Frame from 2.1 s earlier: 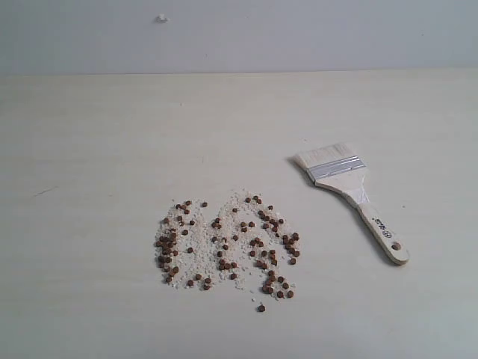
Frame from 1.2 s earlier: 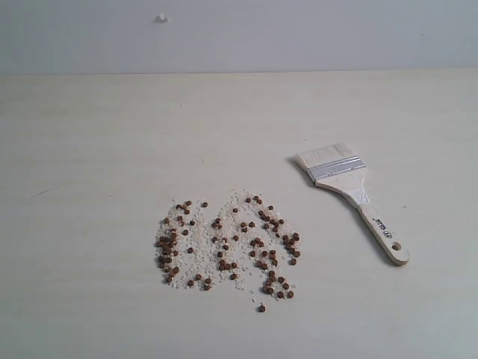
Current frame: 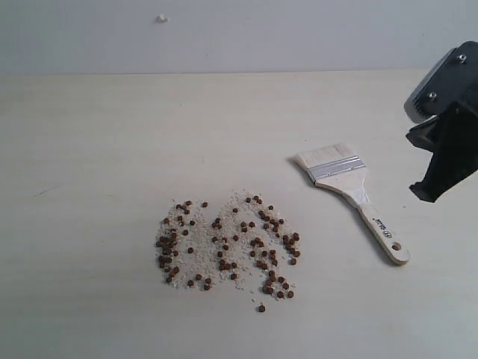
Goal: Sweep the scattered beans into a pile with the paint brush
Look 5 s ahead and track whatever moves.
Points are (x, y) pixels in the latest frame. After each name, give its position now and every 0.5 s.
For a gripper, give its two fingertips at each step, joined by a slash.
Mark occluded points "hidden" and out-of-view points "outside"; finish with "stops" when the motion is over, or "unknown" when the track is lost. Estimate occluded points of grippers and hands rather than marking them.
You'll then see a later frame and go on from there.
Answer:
wooden paint brush: (350, 191) (350, 191) (350, 191) (350, 191) (350, 191) (350, 191) (350, 191) (349, 192) (349, 186) (364, 159) (386, 144)
robot's right gripper: (411, 137)/(412, 137) outside (398, 209)/(398, 209) (366, 200)/(392, 197) (342, 199)/(378, 190) (339, 206)/(374, 197) (340, 204)/(373, 195) (341, 210)/(374, 202) (348, 202)/(367, 197) (361, 164)/(382, 159) (383, 153)/(405, 145)

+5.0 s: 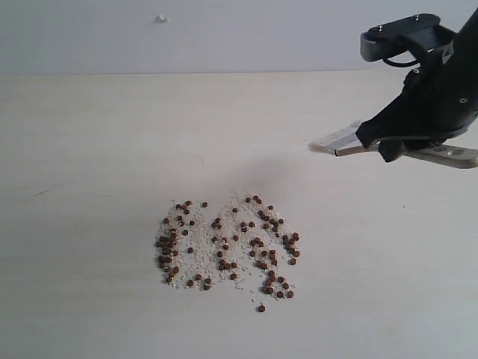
wooden paint brush: (386, 144) (369, 126) (357, 119) (349, 116) (344, 123) (344, 129) (344, 131) stops
robot's left gripper: outside outside outside outside (30, 38)/(30, 38) (14, 51)/(14, 51) (106, 93)/(106, 93) (284, 139)/(284, 139) (175, 153)/(175, 153) (215, 107)/(221, 129) (272, 119)/(276, 201)
robot's right gripper: (383, 153)/(405, 145) (378, 132)/(399, 122) (373, 131)/(393, 121) (367, 130)/(387, 120) (359, 137)/(379, 129) (356, 140)/(375, 131) (356, 140)/(376, 132) (360, 149)/(379, 140) stops

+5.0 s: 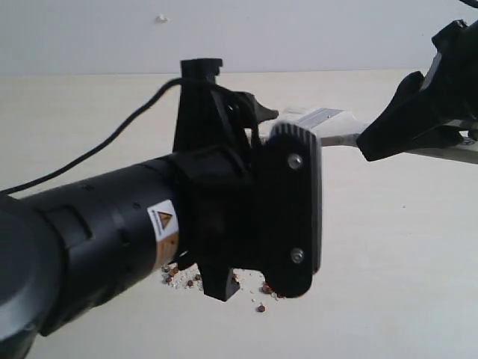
wooden paint brush: (346, 135) (346, 134) (346, 132) (344, 127) (306, 106) (242, 73) (179, 41) (195, 59) (211, 72) (227, 67) (241, 72)
robot's left gripper: (272, 119)/(276, 201) (295, 117)/(299, 191) (304, 105)/(309, 144) (302, 118)/(306, 140) (307, 133)/(309, 149) (254, 116)/(258, 128) (174, 57)/(176, 66) (182, 88)/(183, 97) (213, 98)/(213, 108) (220, 87)/(221, 97) (236, 93)/(237, 103)
robot's right gripper: (361, 147)/(380, 137) (360, 146)/(379, 137) (360, 144)/(379, 135) (359, 141)/(378, 133) (352, 114)/(381, 100) outside (280, 17)/outside (215, 71)/(240, 28) (203, 51)/(221, 14) (204, 45)/(220, 19) (207, 40)/(218, 23)

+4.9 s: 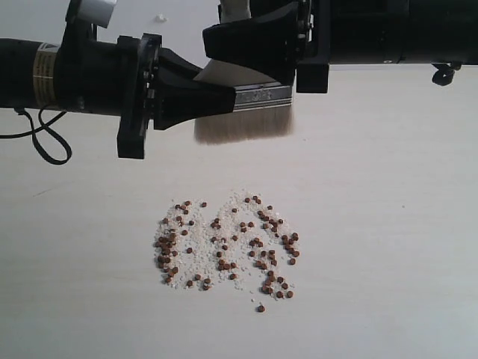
wooden paint brush: (240, 73) (241, 72) (251, 73) (303, 70) (329, 71) (327, 72) (323, 72) (319, 72) (318, 73) (319, 75) (329, 74)
robot's left gripper: (236, 93)/(237, 103) (236, 93)/(237, 104) (235, 59)/(241, 107) (192, 67)/(195, 77) (90, 11)/(90, 11) outside outside outside outside outside outside
robot's right gripper: (204, 44)/(219, 20) (211, 39)/(217, 30) (219, 41)/(224, 35) (295, 37)/(304, 32) (304, 38)/(313, 34) (304, 38)/(313, 35) (299, 38)/(309, 35) (293, 39)/(303, 35) (293, 39)/(302, 35) (290, 46)/(299, 42) (294, 35)/(304, 28)

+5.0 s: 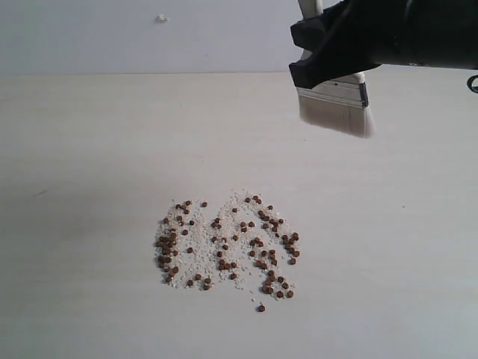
wooden paint brush: (329, 74) (324, 103) (346, 96) (377, 65) (367, 107) (416, 156) (374, 198) (280, 176) (286, 157) (269, 162) (219, 157)
robot's right gripper: (294, 35)/(304, 28) (286, 68)/(297, 60) (319, 48)/(332, 43) (382, 6)/(398, 2) (346, 65)/(359, 60) (394, 127)/(406, 123) (360, 168)/(372, 166) (259, 154)/(269, 152) (286, 131)/(297, 128) (261, 132)/(271, 129) (227, 130)/(237, 127)

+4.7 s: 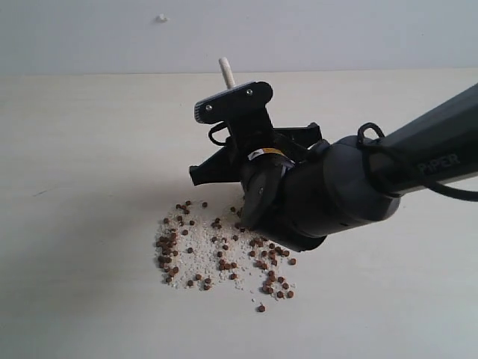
wooden paint brush: (255, 165) (200, 153) (167, 154) (177, 177) (188, 200) (192, 178) (170, 169) (198, 175) (175, 193) (147, 212) (160, 219)
robot's right gripper: (240, 138)/(250, 134) (223, 113)/(234, 110) (135, 138)/(147, 138) (157, 163)/(168, 165) (190, 163)/(201, 166) (167, 130)/(179, 132) (160, 139)/(171, 141) (203, 149)/(213, 150) (181, 127)/(192, 127) (134, 178)/(146, 176) (110, 202)/(123, 200)

